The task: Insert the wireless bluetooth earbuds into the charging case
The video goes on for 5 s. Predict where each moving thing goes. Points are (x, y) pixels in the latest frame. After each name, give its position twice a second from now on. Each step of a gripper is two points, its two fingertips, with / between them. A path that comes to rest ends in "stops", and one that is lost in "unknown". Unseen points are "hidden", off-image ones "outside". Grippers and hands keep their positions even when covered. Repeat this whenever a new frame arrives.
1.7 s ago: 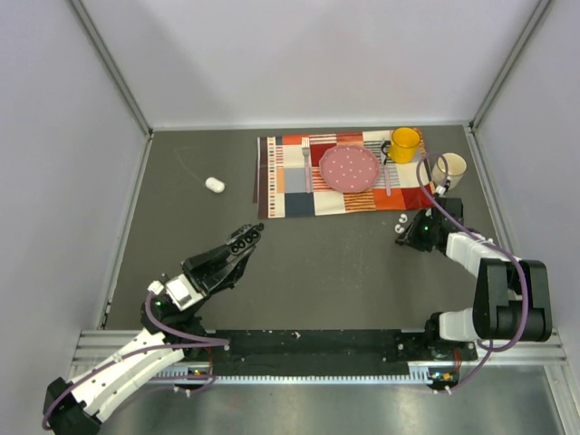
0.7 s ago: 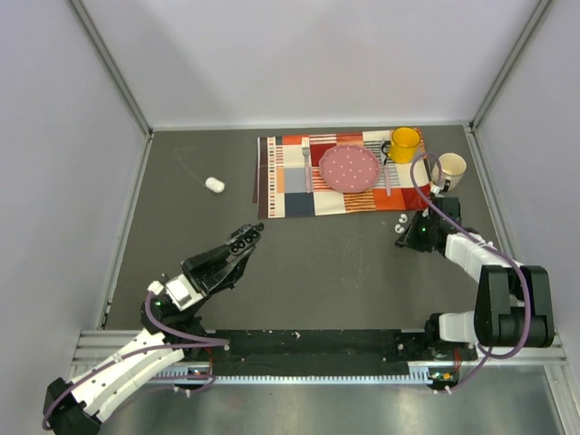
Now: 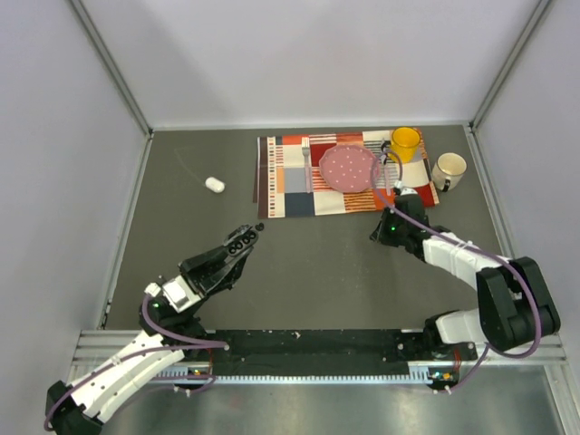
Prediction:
black charging case: (241, 239) (241, 239) (240, 238) (240, 238) (240, 238) (240, 238) (240, 238) (252, 245) (272, 256) (290, 257) (293, 256)
black earbud: hidden hidden hidden hidden hidden (372, 247) (372, 247) (363, 222) (347, 195) (330, 238) (306, 253)
robot's left gripper: (244, 237)/(251, 245) (243, 236)/(250, 244) (244, 235)/(251, 243) (244, 235)/(251, 243) (243, 236)/(250, 244) (243, 235)/(250, 244) (243, 235)/(250, 243) (245, 236)/(252, 244) (274, 254)/(278, 263) (292, 256)/(294, 266) (295, 254)/(297, 264)
robot's right gripper: (374, 235)/(376, 235) (372, 238)/(375, 239) (370, 239)/(375, 240) (370, 242)/(375, 243) (372, 243)/(376, 244) (371, 240)/(375, 240) (372, 242)/(374, 242) (371, 238)/(371, 238) (348, 192)/(348, 192) (331, 236)/(331, 236) (307, 252)/(307, 252)

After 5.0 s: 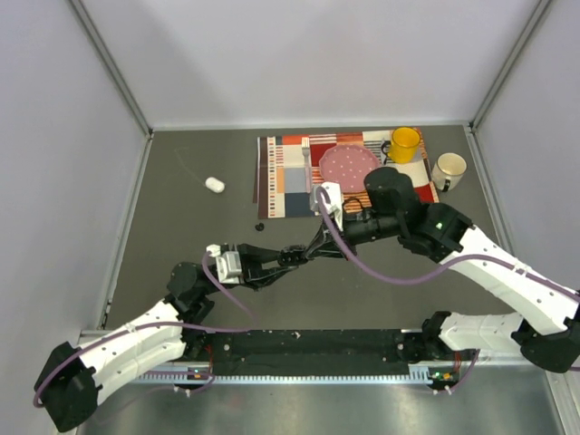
black charging case: (293, 256) (293, 256) (293, 256) (292, 256) (291, 254) (289, 249) (277, 243) (265, 243) (266, 243) (269, 244) (273, 245)
black earbud: (304, 255) (295, 256) (290, 257) (287, 257) (286, 256) (284, 252) (272, 247) (260, 247) (261, 247) (265, 248) (268, 249)
robot's left gripper: (295, 254)/(297, 264) (295, 254)/(297, 264) (295, 254)/(297, 264) (295, 254)/(297, 264) (294, 253)/(297, 262) (291, 249)/(294, 258) (276, 241)/(281, 250) (266, 241)/(271, 250) (266, 242)/(271, 250) (270, 241)/(275, 249) (271, 242)/(276, 251)
robot's right gripper: (305, 253)/(305, 253) (292, 252)/(292, 252) (288, 256)/(288, 256) (286, 257)/(286, 257) (285, 260)/(285, 251) (292, 260)/(291, 242) (322, 206)/(344, 178) (321, 190)/(338, 187) (313, 198)/(320, 197) (281, 237)/(284, 229) (276, 255)/(277, 245)

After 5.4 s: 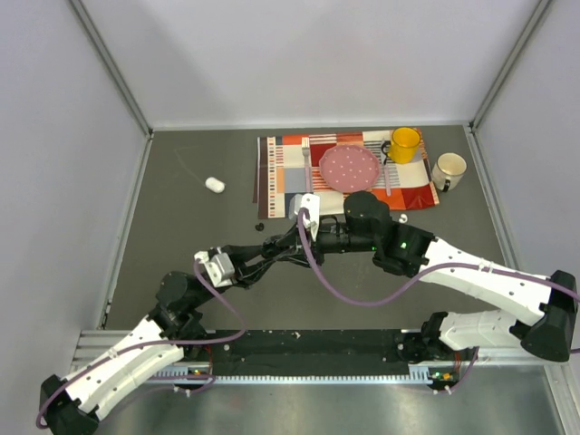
black charging case: (275, 246) (276, 246) (276, 247) (276, 247) (275, 247) (274, 247) (274, 247) (269, 243) (264, 240) (253, 237) (248, 237)
black earbud: (271, 249) (271, 250) (271, 250) (271, 250) (270, 250) (269, 250) (268, 250) (265, 247) (260, 244) (250, 242) (245, 242)
robot's left gripper: (276, 245)/(280, 253) (276, 246)/(281, 254) (277, 246)/(282, 255) (277, 246)/(281, 254) (276, 246)/(280, 254) (275, 245)/(279, 254) (274, 246)/(279, 254) (271, 242)/(276, 251) (266, 238)/(272, 246) (253, 237)/(260, 244) (248, 236)/(255, 243)
robot's right gripper: (274, 256)/(275, 245) (272, 254)/(272, 248) (270, 251)/(270, 249) (270, 250)/(270, 250) (270, 249)/(270, 249) (268, 248)/(268, 248) (267, 250)/(267, 250) (270, 256)/(271, 240) (299, 211)/(315, 188) (296, 204)/(304, 206) (263, 219)/(269, 222)

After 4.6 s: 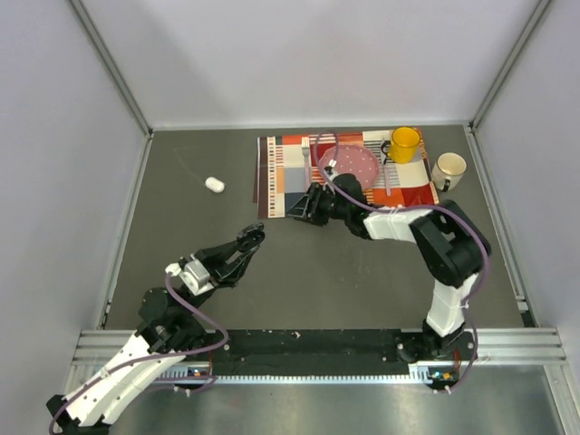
robot's right gripper: (286, 213)/(293, 216) (259, 218)/(266, 221) (252, 222)/(262, 224) (255, 224)/(259, 224) (259, 227)/(260, 227) (294, 241)/(296, 241) (264, 219)/(270, 218) (265, 224)/(272, 222) (260, 219)/(266, 217) stops

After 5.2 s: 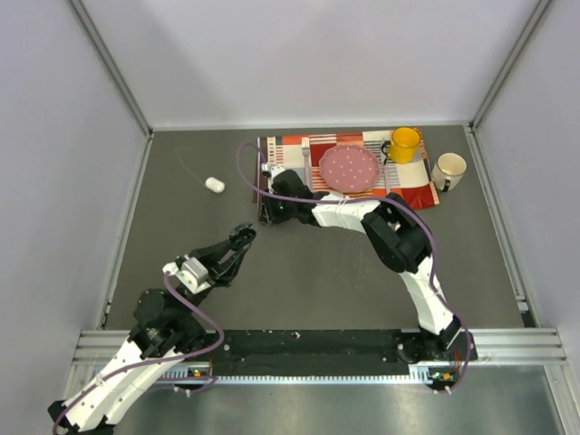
black charging case: (242, 236) (242, 236) (242, 236) (250, 239) (276, 250) (287, 258) (288, 259) (287, 259) (285, 257) (282, 252) (280, 248)
black earbud: (239, 241) (239, 241) (239, 241) (247, 244) (271, 254) (282, 261) (282, 263) (282, 263) (280, 260) (277, 256) (275, 252)
black earbud: (264, 221) (264, 221) (270, 222) (305, 209) (326, 232) (322, 265) (305, 266) (295, 262) (292, 259) (289, 254) (287, 250)
robot's left gripper: (242, 235)/(249, 241) (241, 235)/(249, 241) (242, 235)/(249, 241) (251, 236)/(258, 244) (280, 250)/(283, 260) (290, 256)/(292, 266) (290, 258)/(292, 268) (290, 259)/(292, 269) (288, 255)/(290, 265) (284, 251)/(287, 261) (282, 246)/(285, 256)
robot's right gripper: (260, 220)/(264, 219) (262, 220)/(263, 220) (272, 221)/(272, 221) (310, 201)/(310, 201) (331, 231)/(331, 231) (327, 262)/(327, 262) (308, 264)/(308, 264) (297, 261)/(297, 261) (296, 258)/(296, 257) (303, 256)/(303, 246) (311, 237)/(324, 205)

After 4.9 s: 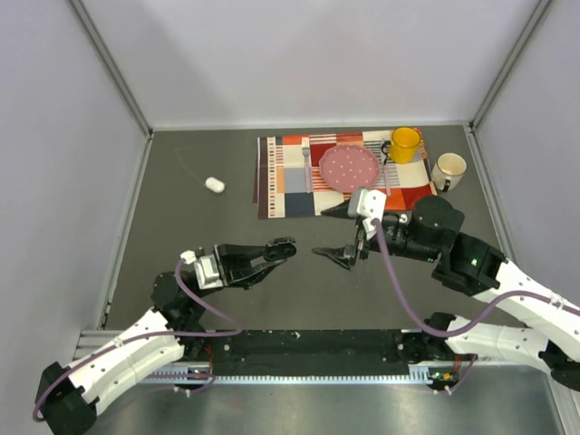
black charging case: (280, 248) (280, 247) (279, 249) (287, 243) (295, 236) (301, 234) (302, 236) (301, 236) (296, 236) stops
robot's left gripper: (282, 247)/(285, 257) (282, 246)/(286, 256) (281, 246)/(284, 256) (285, 248)/(289, 258) (294, 228)/(298, 234) (300, 230)/(304, 232) (303, 240)/(307, 239) (301, 234)/(305, 233) (296, 236)/(302, 235) (283, 236)/(296, 233) (261, 229)/(278, 226)
robot's right gripper: (312, 246)/(320, 214) (296, 207)/(318, 189) (279, 225)/(297, 205) (285, 236)/(303, 216) (330, 204)/(357, 202) (336, 193)/(361, 195) (340, 196)/(364, 198) (345, 198)/(370, 198) (351, 200)/(376, 200) (353, 201)/(379, 201) (352, 202)/(379, 203)

